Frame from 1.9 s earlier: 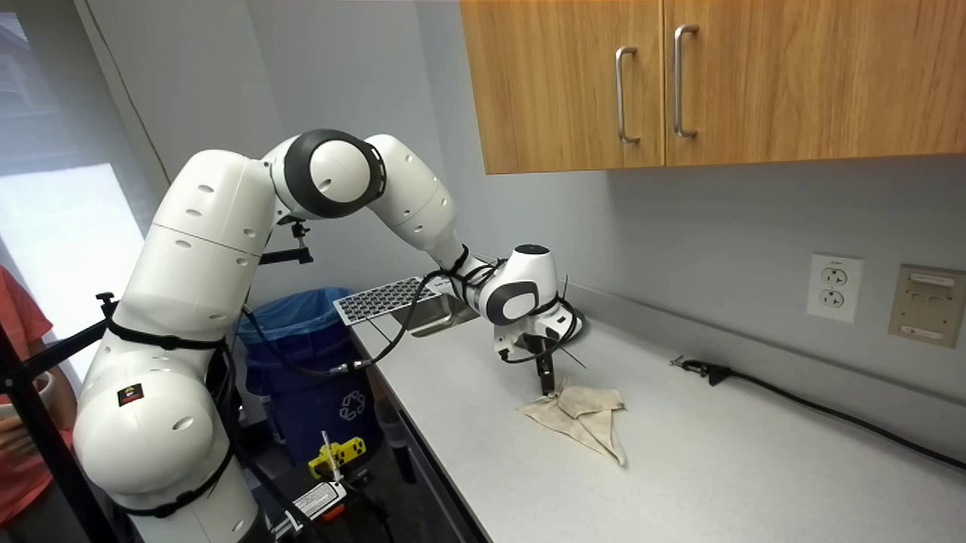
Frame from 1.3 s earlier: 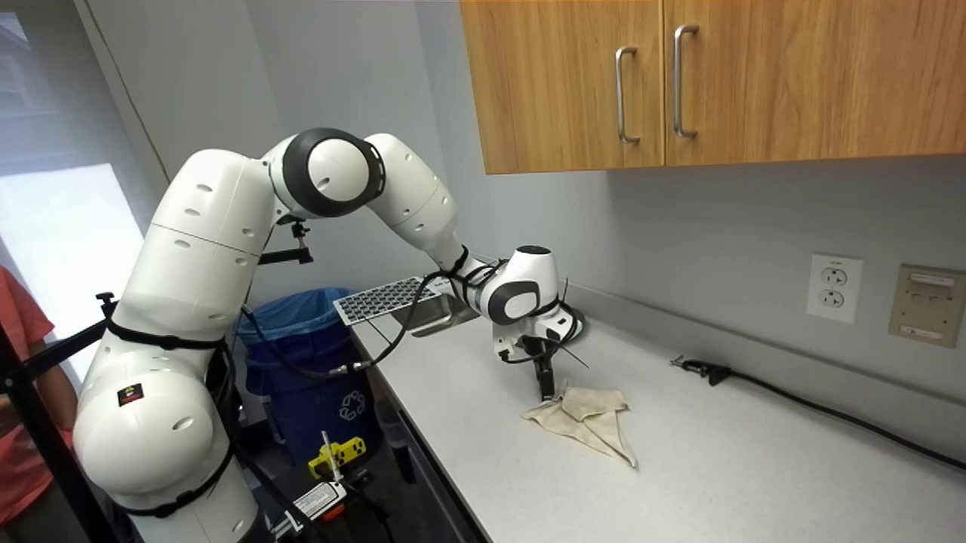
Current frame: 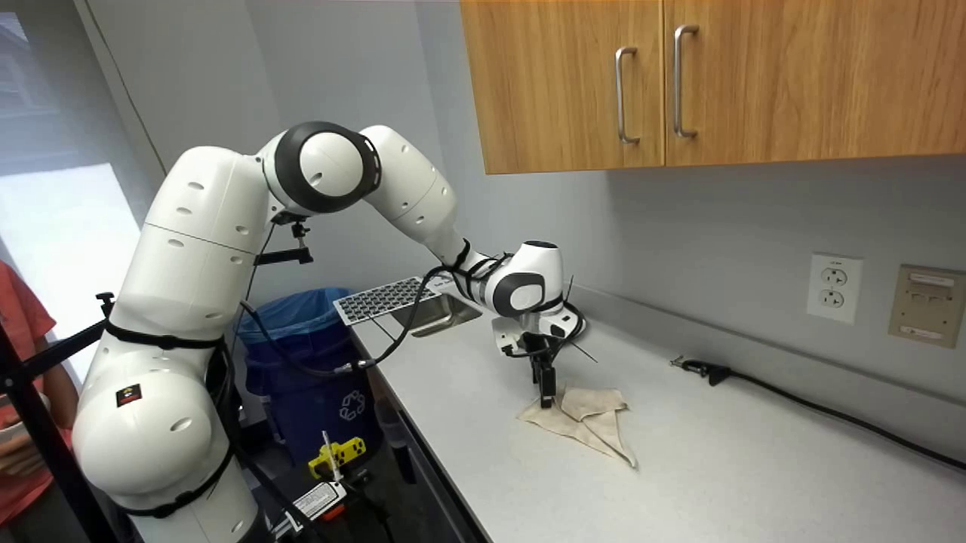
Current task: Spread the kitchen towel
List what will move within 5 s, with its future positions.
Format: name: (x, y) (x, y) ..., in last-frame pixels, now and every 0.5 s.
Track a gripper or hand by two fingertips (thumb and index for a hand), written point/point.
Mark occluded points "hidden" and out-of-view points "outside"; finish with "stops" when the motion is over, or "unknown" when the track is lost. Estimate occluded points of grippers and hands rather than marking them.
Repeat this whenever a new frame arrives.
beige kitchen towel: (581, 419) (581, 418) (581, 418) (579, 417) (579, 416) (582, 419) (582, 418) (580, 417) (579, 417) (588, 420) (604, 425)
operator's hand: (33, 422)/(41, 449) (36, 413)/(41, 447) (38, 404)/(41, 445) (36, 400)/(39, 440) (35, 394)/(36, 434) (33, 389)/(36, 427) (38, 396)/(40, 431) (39, 398)/(41, 432) outside outside outside
gripper: (546, 406)/(538, 384) (553, 401)/(546, 378) (552, 400)/(547, 382) (551, 395)/(550, 390) (555, 398)/(552, 389) (558, 401)/(550, 381) (556, 398)/(547, 376) (552, 398)/(547, 385) (551, 393)/(550, 392) (560, 404)/(559, 403) (592, 380)/(591, 381)

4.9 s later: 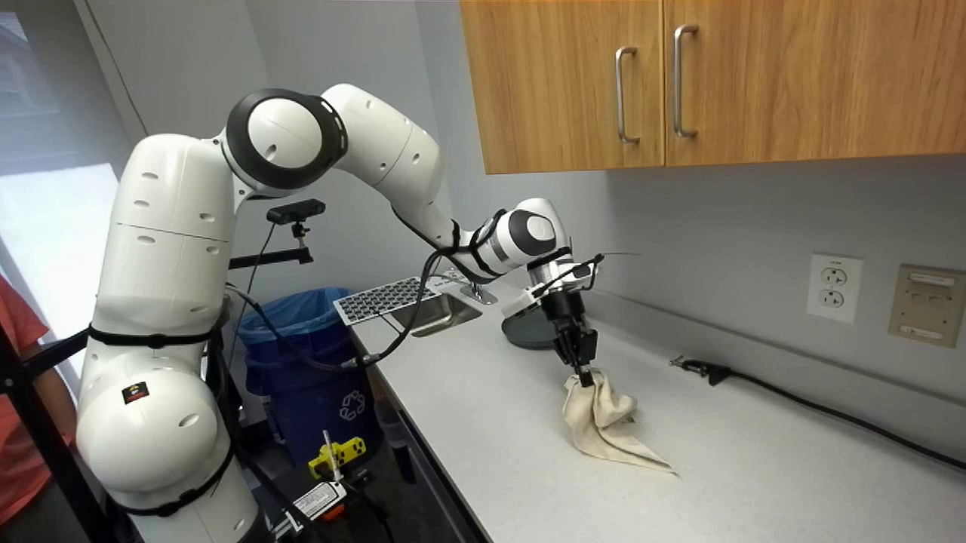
beige kitchen towel: (604, 425) (608, 423) (591, 429) (581, 438) (579, 440) (578, 440) (578, 440) (578, 440) (578, 434) (573, 420) (567, 416)
operator's hand: outside outside outside outside outside outside outside outside (41, 358)/(63, 376) (55, 349)/(80, 363) (57, 350)/(81, 360)
gripper: (588, 385)/(587, 385) (587, 370)/(585, 371) (552, 402)/(550, 403) (532, 421)/(524, 426) (532, 424)/(500, 436) (558, 403)/(521, 412) (583, 403)/(549, 407) (587, 418)/(569, 418) (571, 407)/(569, 407) (554, 381)/(553, 381) (537, 390)/(529, 391)

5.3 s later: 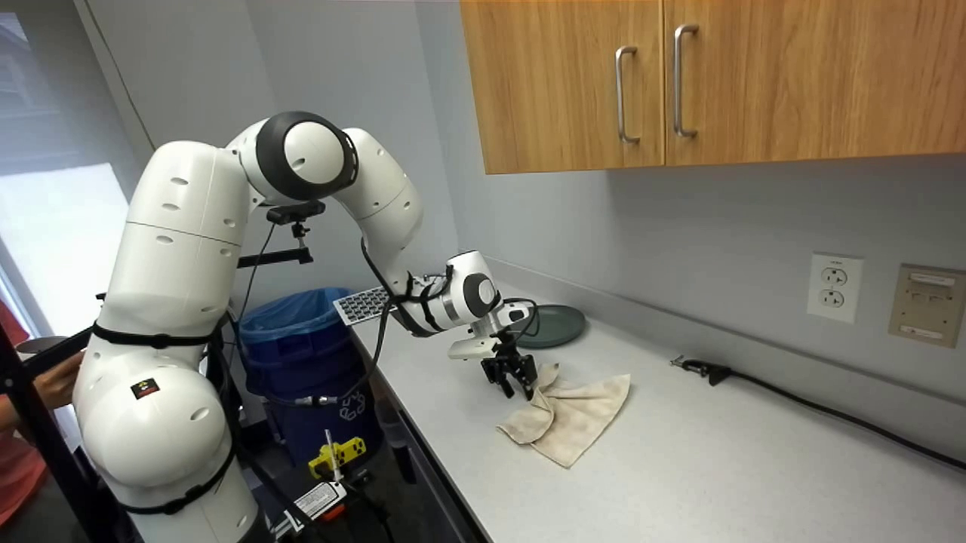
beige kitchen towel: (565, 416) (565, 416) (565, 416) (565, 416) (565, 417) (565, 417) (566, 418) (558, 414) (542, 412) (526, 412) (519, 412)
operator's hand: (57, 350)/(83, 357) outside (47, 351)/(74, 357) (41, 403)/(75, 390) (35, 405)/(68, 390) (31, 372)/(65, 361) (28, 339)/(61, 332) (44, 325)/(78, 317) (60, 318)/(90, 315) (67, 322)/(89, 327) (63, 326)/(88, 327)
gripper: (530, 397)/(511, 397) (531, 400)/(502, 397) (536, 382)/(501, 383) (553, 387)/(517, 386) (566, 401)/(532, 396) (556, 406)/(544, 404) (540, 397)/(539, 397) (510, 383)/(510, 383) (483, 388)/(483, 388) (466, 391)/(465, 391) (471, 399)/(456, 399)

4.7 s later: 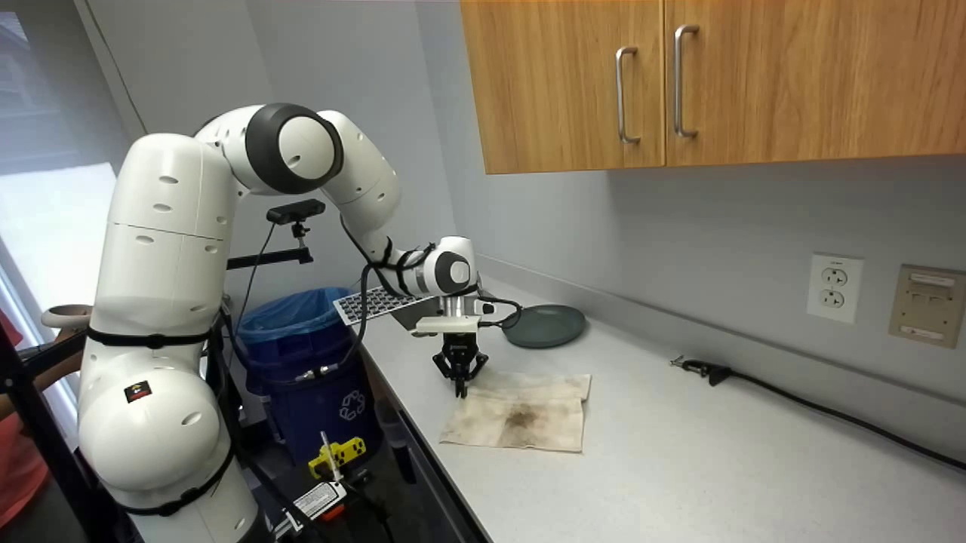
operator's hand: (69, 327)/(88, 335) (58, 326)/(87, 324) (50, 356)/(78, 365) (27, 395)/(57, 394) outside outside outside outside outside outside outside
gripper: (464, 396)/(461, 396) (477, 397)/(453, 397) (507, 390)/(476, 391) (532, 395)/(522, 394) (559, 409)/(559, 409) (568, 427)/(568, 427) (563, 438)/(563, 438) (573, 448)/(573, 448) (585, 456)/(585, 456) (585, 455)/(585, 454) (579, 425)/(579, 425)

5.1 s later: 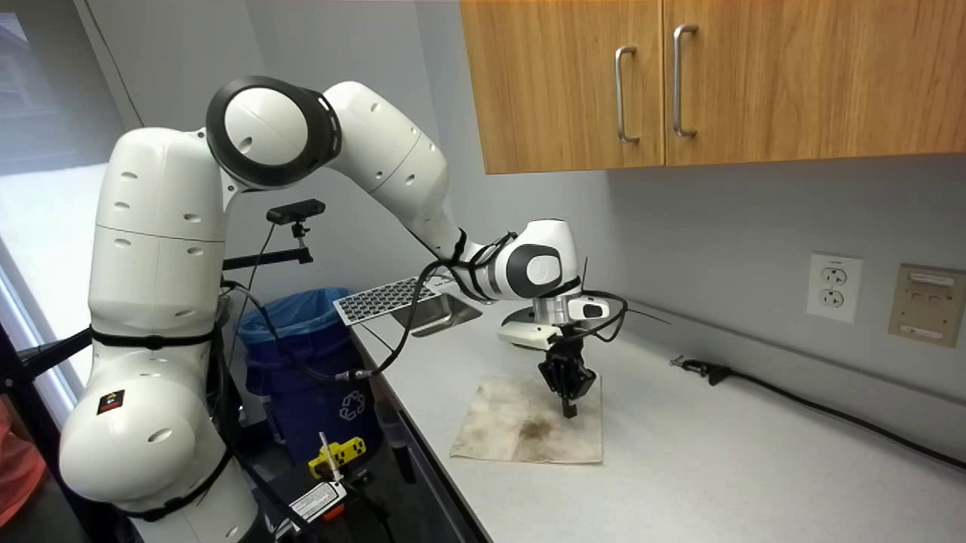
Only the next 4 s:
gripper: (572, 417)/(572, 416) (535, 401)/(535, 401) (502, 381)/(502, 380) (486, 360)/(486, 360) (490, 343)/(485, 341) (504, 335)/(480, 328) stops

